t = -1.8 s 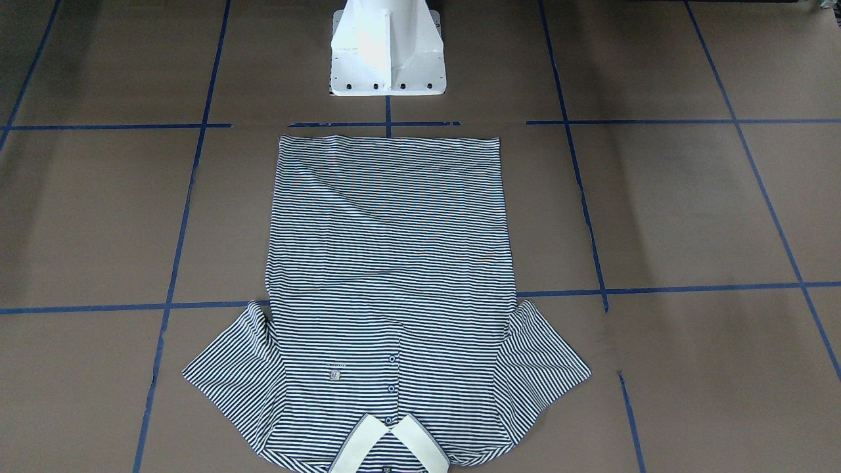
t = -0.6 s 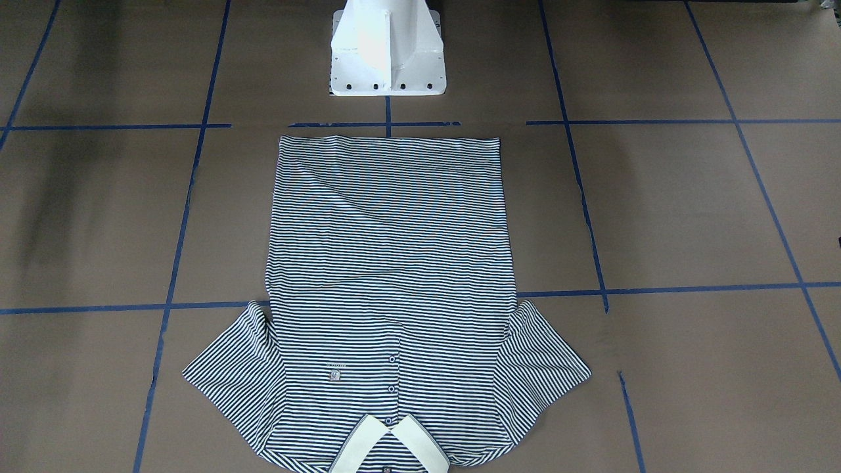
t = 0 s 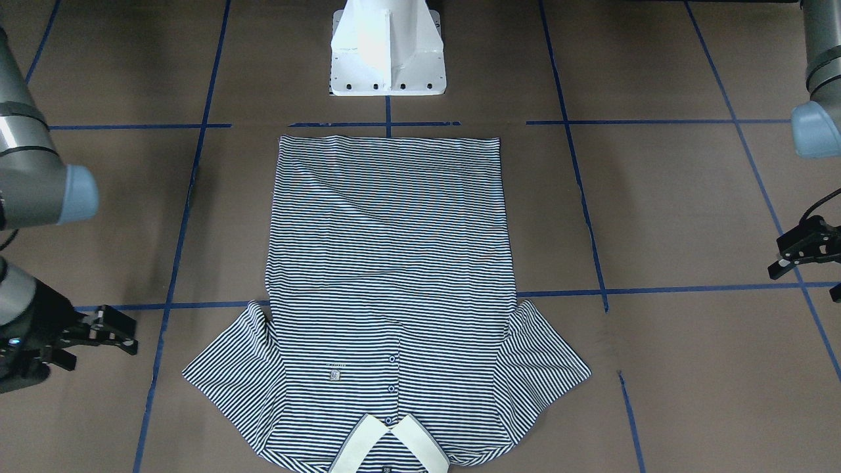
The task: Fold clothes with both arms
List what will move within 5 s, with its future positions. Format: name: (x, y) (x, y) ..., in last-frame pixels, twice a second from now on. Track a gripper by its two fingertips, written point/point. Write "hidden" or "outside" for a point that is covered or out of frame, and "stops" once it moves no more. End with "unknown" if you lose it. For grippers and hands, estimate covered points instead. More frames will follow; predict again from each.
robot's left gripper: (834, 297)/(776, 276) (821, 299)/(763, 277) (820, 299)/(762, 277) (819, 299)/(762, 277) (819, 300)/(762, 277) (819, 300)/(761, 277) (820, 300)/(762, 277) (820, 300)/(762, 277) (818, 302)/(760, 280) (711, 312)/(658, 301) (624, 319)/(577, 322)
robot's right gripper: (125, 348)/(68, 363) (211, 366)/(157, 375) (213, 367)/(160, 375) (213, 366)/(166, 372) (200, 371)/(190, 373) (211, 372)/(209, 372) (279, 348)/(277, 348) (329, 364)/(323, 366) (344, 363)/(302, 374) (315, 326)/(261, 338) (286, 309)/(233, 320)

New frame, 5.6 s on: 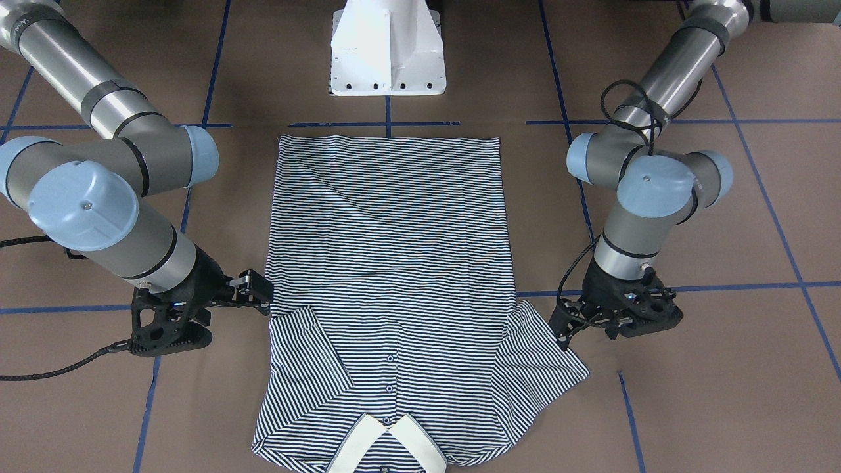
robot's left gripper: (600, 348)/(555, 359) (594, 362)/(549, 374) (598, 368)/(556, 378) (598, 375)/(566, 382) (589, 378)/(569, 382) (575, 378)/(574, 378) (532, 362)/(531, 362) (456, 369)/(456, 369) (447, 361)/(415, 365) (481, 320)/(427, 320) (542, 255)/(487, 248)
robot's right gripper: (259, 309)/(203, 321) (253, 306)/(196, 321) (256, 305)/(199, 320) (256, 304)/(200, 319) (255, 305)/(198, 319) (253, 305)/(197, 319) (252, 306)/(195, 320) (253, 306)/(196, 320) (252, 306)/(196, 320) (254, 300)/(197, 311) (275, 228)/(225, 230)

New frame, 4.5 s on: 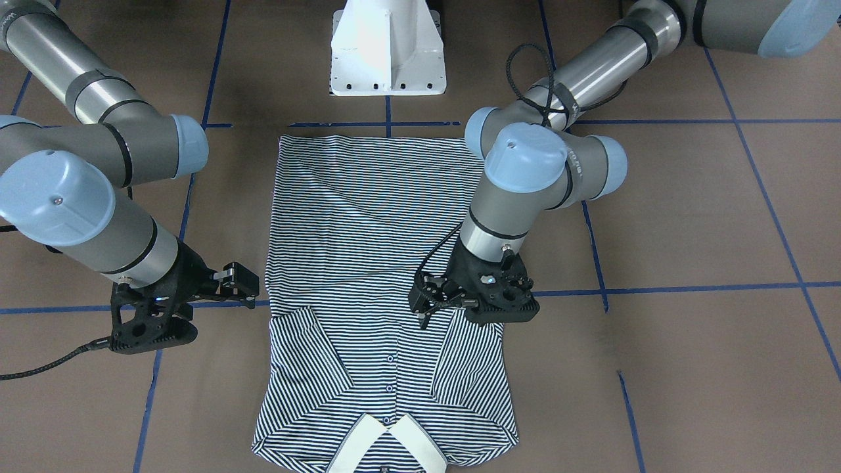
robot's left gripper: (475, 326)/(422, 327) (537, 259)/(482, 253) (565, 241)/(511, 234) (561, 235)/(506, 226) (557, 227)/(502, 217) (557, 223)/(502, 213) (558, 222)/(502, 212) (552, 213)/(500, 210) (526, 173)/(488, 182) (513, 147)/(478, 159) (508, 140)/(477, 152)
robot's right gripper: (252, 303)/(196, 315) (273, 237)/(223, 240) (293, 152)/(250, 150) (303, 138)/(262, 134) (299, 146)/(261, 142) (297, 147)/(267, 144) (289, 143)/(288, 143) (294, 134)/(293, 134) stops

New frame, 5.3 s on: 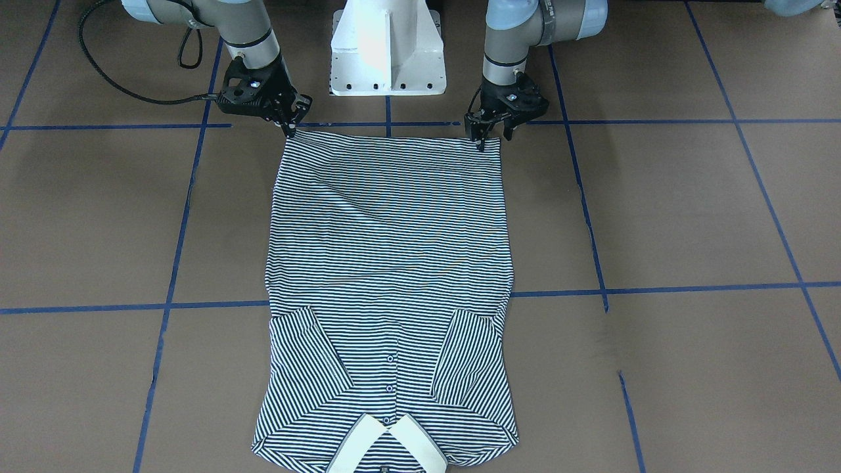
striped polo shirt: (389, 306) (389, 302) (389, 296) (385, 244) (386, 254) (388, 268) (390, 281) (392, 294) (393, 305) stops
robot's left gripper: (505, 141)/(479, 152) (488, 146)/(487, 146) (488, 118)/(487, 118) (483, 63)/(482, 64) (490, 74)/(490, 74) (519, 152)/(518, 152) (536, 251)/(535, 252) (537, 312)/(536, 312) (546, 332)/(545, 332) (538, 335)/(537, 335) (535, 335)/(532, 336)
robot's right gripper: (292, 135)/(291, 135) (292, 135)/(291, 135) (282, 118)/(282, 118) (273, 68)/(272, 68) (267, 101)/(267, 101) (247, 190)/(246, 190) (248, 268)/(247, 268) (261, 349)/(260, 349) (256, 370)/(255, 370) (260, 371)/(259, 371) (265, 370)/(260, 369)

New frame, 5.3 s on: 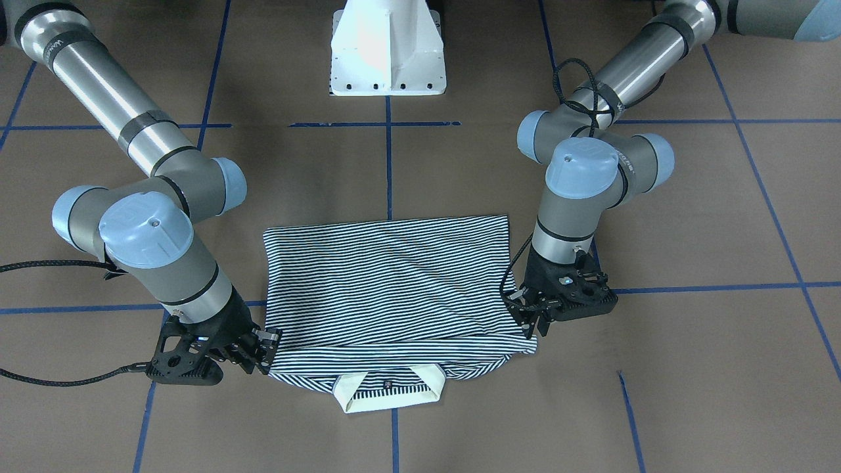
striped polo shirt: (392, 306) (392, 306) (392, 306) (392, 306) (392, 306) (382, 301) (367, 286) (328, 221) (307, 188) stops
robot's left gripper: (545, 333)/(522, 337) (557, 326)/(508, 334) (549, 325)/(499, 332) (545, 323)/(495, 329) (544, 322)/(494, 328) (544, 321)/(493, 327) (539, 317)/(487, 322) (530, 306)/(478, 310) (514, 294)/(463, 296) (466, 221)/(421, 227) (451, 173)/(414, 186)
robot's right gripper: (273, 369)/(247, 368) (294, 340)/(243, 341) (289, 265)/(245, 262) (301, 244)/(258, 239) (298, 242)/(262, 238) (278, 239)/(277, 239) (254, 203)/(252, 203) (257, 114)/(256, 114) (280, 76)/(263, 77) (298, 104)/(258, 110) (301, 117)/(260, 125)

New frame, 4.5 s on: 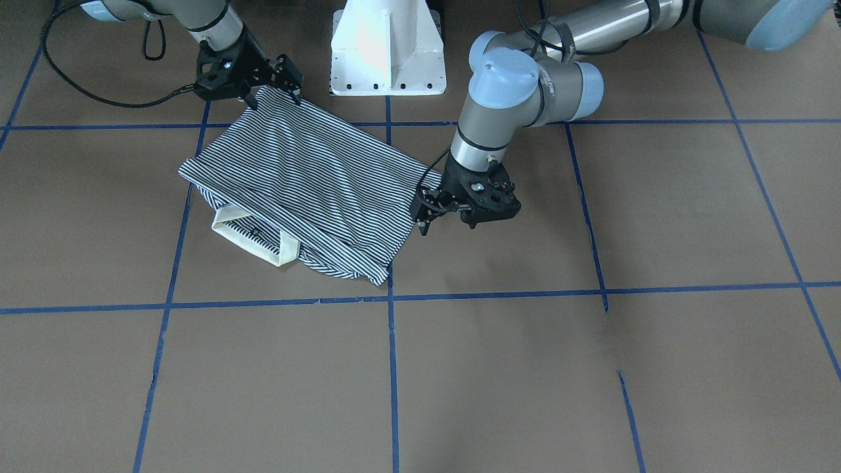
striped polo shirt: (307, 188) (307, 188) (307, 188) (307, 188) (307, 188) (307, 188) (316, 192) (328, 197) (340, 202) (365, 232) (392, 265)
robot's left gripper: (469, 230)/(424, 235) (452, 173)/(413, 185) (451, 189)/(418, 204) (456, 185)/(424, 199) (454, 180)/(422, 194) (449, 178)/(419, 191) (436, 185)/(430, 187) (437, 188)/(436, 188) (466, 224)/(465, 224) (482, 293)/(482, 293) (479, 361)/(478, 361)
robot's right gripper: (298, 101)/(259, 107) (300, 117)/(259, 125) (306, 113)/(264, 122) (305, 112)/(263, 122) (302, 114)/(261, 123) (298, 117)/(256, 125) stops

